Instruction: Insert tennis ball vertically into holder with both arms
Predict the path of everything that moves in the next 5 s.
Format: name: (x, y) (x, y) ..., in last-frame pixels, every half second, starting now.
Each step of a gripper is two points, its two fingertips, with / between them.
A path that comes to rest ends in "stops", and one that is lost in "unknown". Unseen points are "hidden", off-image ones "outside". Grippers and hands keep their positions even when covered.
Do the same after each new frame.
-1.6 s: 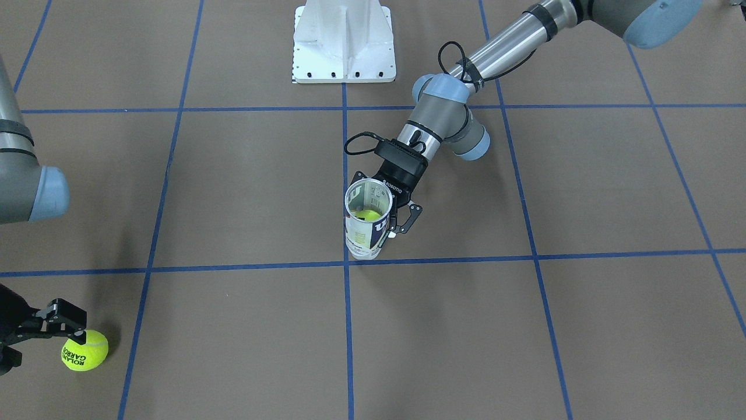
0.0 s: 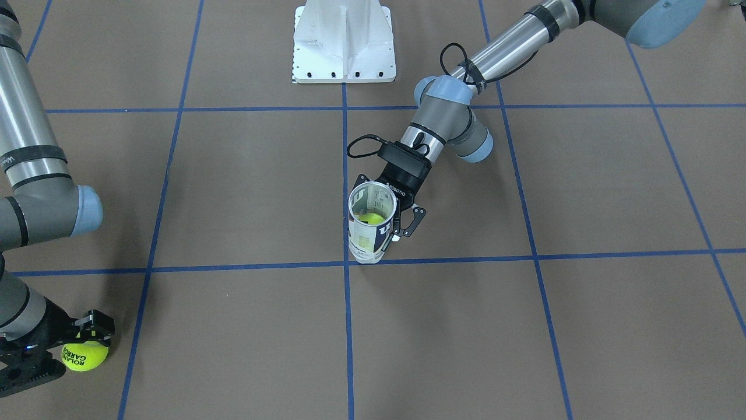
yellow tennis ball: (85, 350) (123, 336) (161, 323) (212, 300) (332, 226) (396, 187) (384, 190) (373, 196) (371, 203) (369, 209) (369, 215)
robot's right gripper: (100, 349)/(45, 367) (104, 355)/(62, 370) (130, 353)/(88, 369) (242, 291)/(201, 299) (392, 195)/(350, 202) (416, 184)/(377, 189) (403, 190)/(364, 194) (387, 194)/(348, 199) (381, 198)/(342, 203) (387, 196)/(333, 201) (388, 193)/(333, 199)

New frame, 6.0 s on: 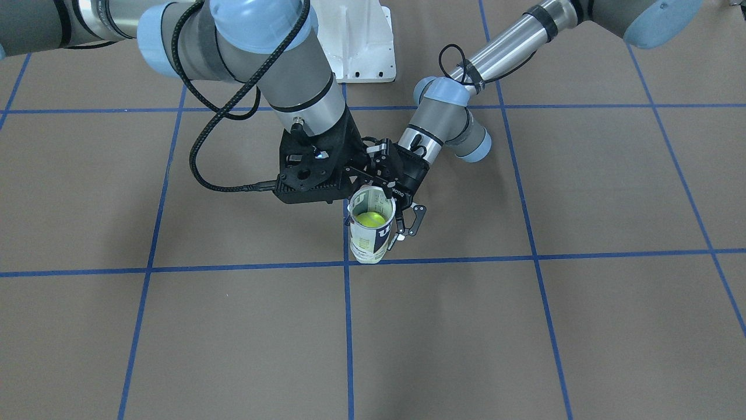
robot's left gripper: (386, 252)/(347, 229) (386, 251)/(346, 228) (388, 246)/(348, 223) (423, 233)/(385, 210) (463, 212)/(427, 188) (554, 226)/(511, 200) (698, 240)/(643, 222) outside outside outside outside
robot's right gripper: (385, 193)/(331, 199) (386, 192)/(331, 198) (386, 192)/(332, 198) (380, 190)/(325, 197) (332, 194)/(278, 201) (206, 222)/(151, 232) (73, 245)/(13, 258) outside outside outside outside

